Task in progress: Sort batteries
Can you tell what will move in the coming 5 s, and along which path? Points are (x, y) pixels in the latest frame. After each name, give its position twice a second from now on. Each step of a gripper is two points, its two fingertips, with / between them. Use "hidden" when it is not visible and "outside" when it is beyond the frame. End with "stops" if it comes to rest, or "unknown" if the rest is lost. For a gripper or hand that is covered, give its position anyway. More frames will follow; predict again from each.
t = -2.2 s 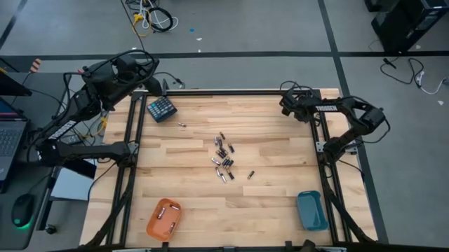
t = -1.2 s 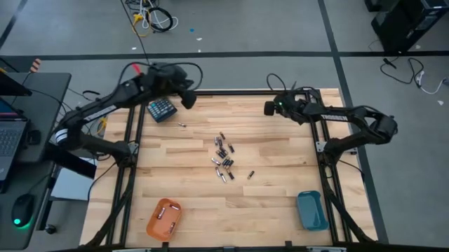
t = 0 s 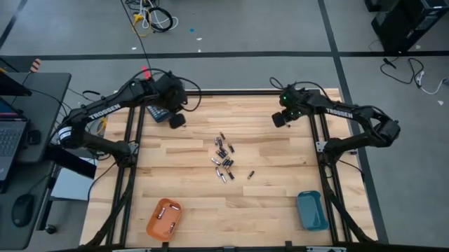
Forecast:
silver and purple battery: (287, 124) hidden hidden hidden hidden (241, 117) (225, 124) (220, 125) (215, 126) stops
robot's left gripper: (183, 108)/(183, 108) (180, 111)/(180, 111) (180, 111)/(180, 111) (180, 110)/(180, 110) (197, 117)/(197, 117) (216, 128)/(216, 128) (217, 124)/(217, 129) (217, 126)/(216, 133) stops
robot's right gripper: (284, 117)/(285, 116) (286, 122)/(291, 118) (287, 125)/(292, 121) (286, 125)/(287, 125) (276, 121)/(276, 121) (235, 116)/(235, 116) (220, 123)/(220, 123) (212, 124)/(212, 124) stops

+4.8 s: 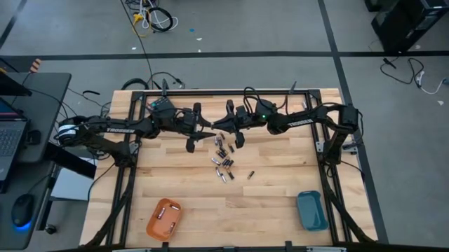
silver and purple battery: (212, 126) (212, 127) hidden hidden hidden hidden hidden hidden (167, 218) stops
robot's left gripper: (217, 127)/(216, 133) (217, 126)/(217, 132) (216, 130)/(216, 130) (192, 152)/(192, 152) (159, 200)/(159, 200) (152, 217)/(153, 218) (159, 220)/(160, 222) (165, 212)/(167, 216) (172, 171)/(174, 175) (170, 142)/(173, 147) (162, 134)/(165, 139)
robot's right gripper: (212, 126)/(212, 126) (212, 126)/(212, 126) (213, 131)/(212, 127) (221, 130)/(220, 125) (222, 132)/(221, 127) (222, 135)/(221, 130) (222, 135)/(221, 130) (220, 122)/(221, 117) (216, 117)/(217, 112) (192, 116)/(193, 111) (179, 122)/(181, 118)

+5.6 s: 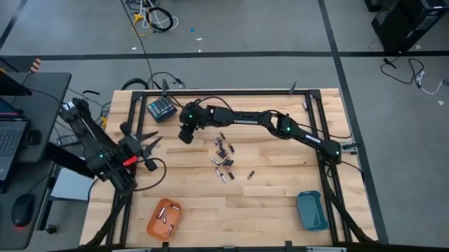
robot's left gripper: (159, 132)/(162, 136) (159, 133)/(161, 136) (178, 144)/(178, 144) (179, 132)/(179, 132) (177, 129)/(177, 129) (180, 120)/(180, 125) (181, 121)/(181, 127) (182, 120)/(182, 127) (182, 124)/(182, 129) stops
robot's right gripper: (180, 127)/(183, 123) (194, 120)/(196, 116) (227, 93)/(228, 90) (234, 98)/(234, 96) (240, 108)/(241, 106) stops

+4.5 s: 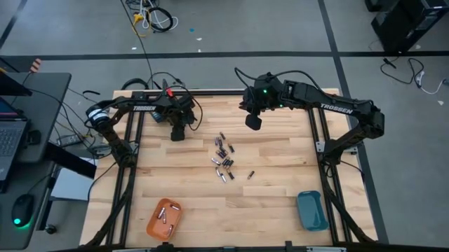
robot's left gripper: (181, 125)/(181, 130) (181, 127)/(181, 127) (182, 124)/(182, 124) (171, 149)/(171, 149) (163, 195)/(163, 195) (167, 206)/(167, 209) (169, 200)/(169, 204) (187, 152)/(188, 156) (187, 135)/(187, 140) (185, 133)/(186, 137) (180, 131)/(181, 135)
robot's right gripper: (239, 108)/(240, 106) (239, 108)/(240, 106) (240, 109)/(240, 106) (244, 109)/(244, 107) (242, 108)/(242, 106) (241, 108)/(242, 106) (243, 107)/(243, 105) (275, 102)/(276, 100) (297, 100)/(298, 100) stops

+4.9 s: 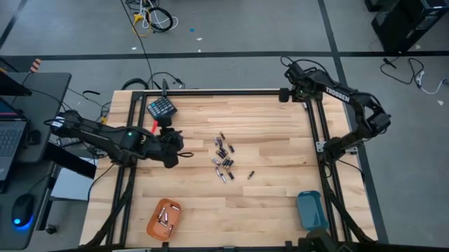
teal plastic tray: (312, 211) (312, 211) (312, 211) (312, 211) (312, 211) (312, 210) (314, 206) (317, 202) (318, 200) (316, 195) (314, 189)
robot's left gripper: (181, 131)/(182, 135) (177, 126)/(178, 131) (171, 115)/(172, 119) (168, 113)/(170, 117) stops
robot's right gripper: (296, 100)/(297, 100) (296, 109)/(297, 109) (266, 110)/(267, 110) (281, 109)/(282, 108) (295, 110)/(296, 109) (302, 109)/(303, 108) (302, 108)/(303, 107) (302, 105)/(303, 105) (304, 102)/(305, 102) (301, 103)/(302, 103) (298, 97)/(299, 97)

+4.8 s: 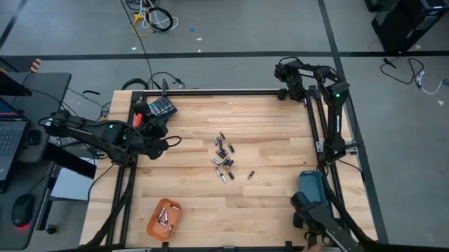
silver and purple battery: (304, 102) (304, 102) (304, 102) (304, 103) hidden (255, 114) (204, 124) hidden hidden hidden hidden
robot's left gripper: (166, 113)/(168, 117) (165, 113)/(167, 117) (165, 114)/(167, 117) (163, 113)/(165, 117) (162, 113)/(164, 117) (163, 113)/(165, 117) (165, 122)/(167, 125) (166, 139)/(166, 139) (142, 147)/(142, 147) (149, 139)/(149, 139) (149, 135)/(149, 135)
robot's right gripper: (300, 102)/(301, 102) (304, 92)/(305, 92) (304, 97)/(305, 97) (304, 103)/(305, 103) (302, 106)/(303, 105) (293, 97)/(294, 96) (258, 89)/(259, 89) (241, 87)/(242, 86) (234, 81)/(234, 80) (232, 82)/(232, 81) (228, 89)/(228, 88)

